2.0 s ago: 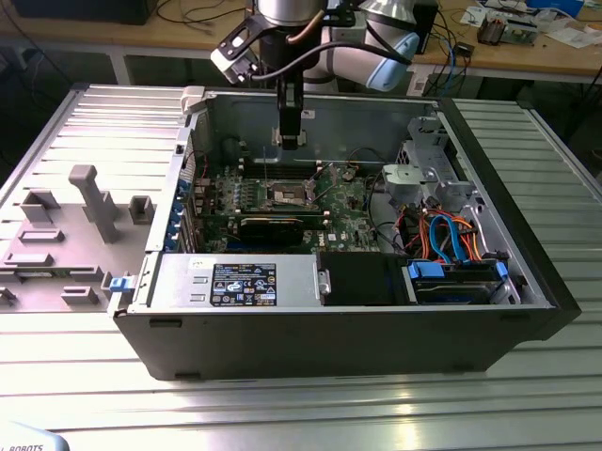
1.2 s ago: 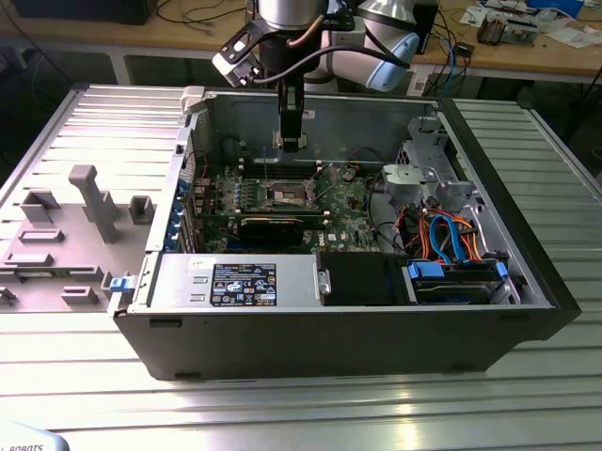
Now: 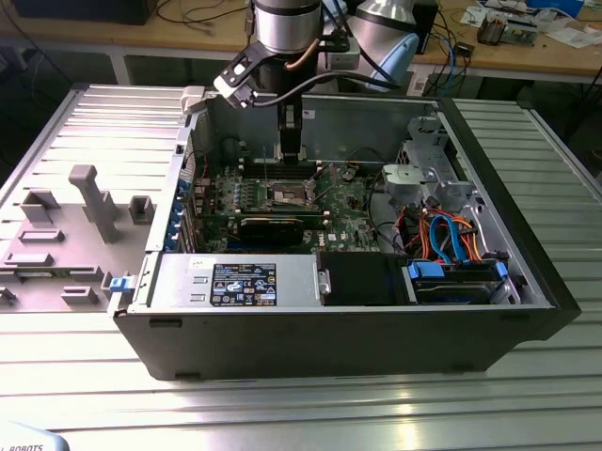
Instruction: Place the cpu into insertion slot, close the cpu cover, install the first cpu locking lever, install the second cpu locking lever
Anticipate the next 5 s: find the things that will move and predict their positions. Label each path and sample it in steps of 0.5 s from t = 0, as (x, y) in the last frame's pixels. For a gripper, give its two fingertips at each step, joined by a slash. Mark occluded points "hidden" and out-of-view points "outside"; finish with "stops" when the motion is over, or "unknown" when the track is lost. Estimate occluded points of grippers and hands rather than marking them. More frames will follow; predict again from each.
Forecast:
silver square CPU: (291, 153) (291, 153) (291, 157) (291, 162) (291, 169) (291, 173) (291, 178) (291, 180) (291, 180) (290, 183) (290, 186)
gripper: (290, 163)/(290, 145) (290, 163)/(290, 145) (290, 164)/(290, 146) (291, 172)/(290, 154) (293, 179)/(292, 161) (292, 188)/(291, 170) (292, 188)/(291, 171) (292, 189)/(291, 171) (292, 189)/(291, 171) (292, 191)/(291, 174) (291, 196)/(290, 178)

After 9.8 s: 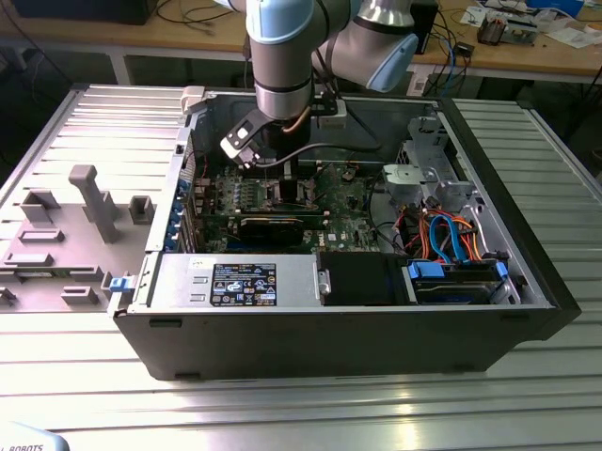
gripper: (289, 204)/(289, 186) (289, 204)/(289, 186) (289, 204)/(289, 186) (289, 205)/(288, 187) (289, 205)/(289, 188) (289, 207)/(288, 186) (289, 207)/(288, 184) (289, 203)/(289, 180) (289, 193)/(288, 183) (289, 188)/(289, 188) (290, 188)/(290, 188)

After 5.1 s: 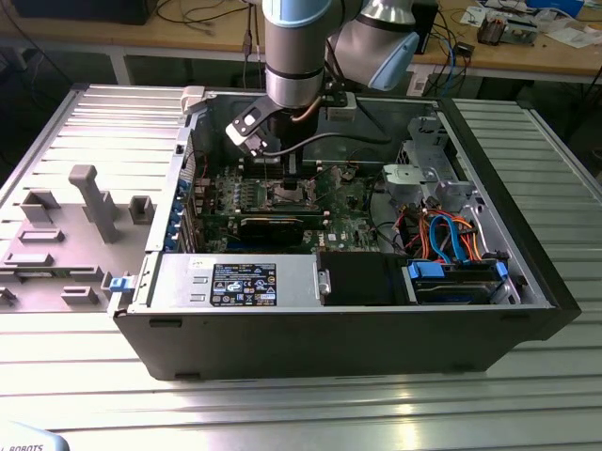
gripper: (290, 188)/(290, 188) (290, 188)/(290, 187) (290, 187)/(290, 187) (290, 186)/(290, 186) (290, 185)/(290, 185) (290, 184)/(290, 184) (290, 184)/(290, 183) (290, 182)/(290, 182) (290, 181)/(290, 181) (290, 179)/(290, 179) (291, 176)/(291, 176)

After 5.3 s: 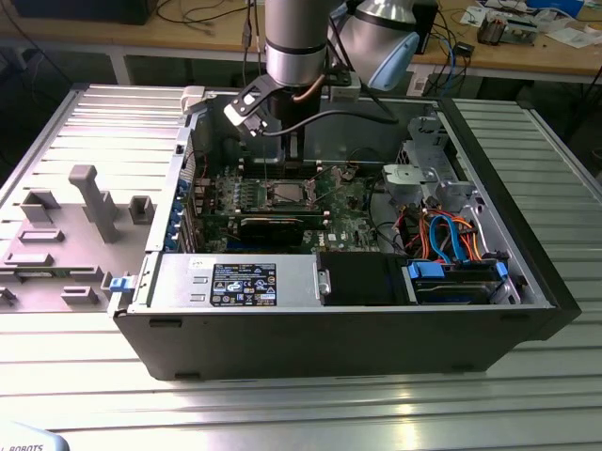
gripper: (291, 174)/(291, 174) (291, 173)/(291, 173) (293, 173)/(293, 173) (294, 173)/(294, 173) (294, 169)/(294, 168) (294, 165)/(294, 164) (294, 163)/(294, 163) stops

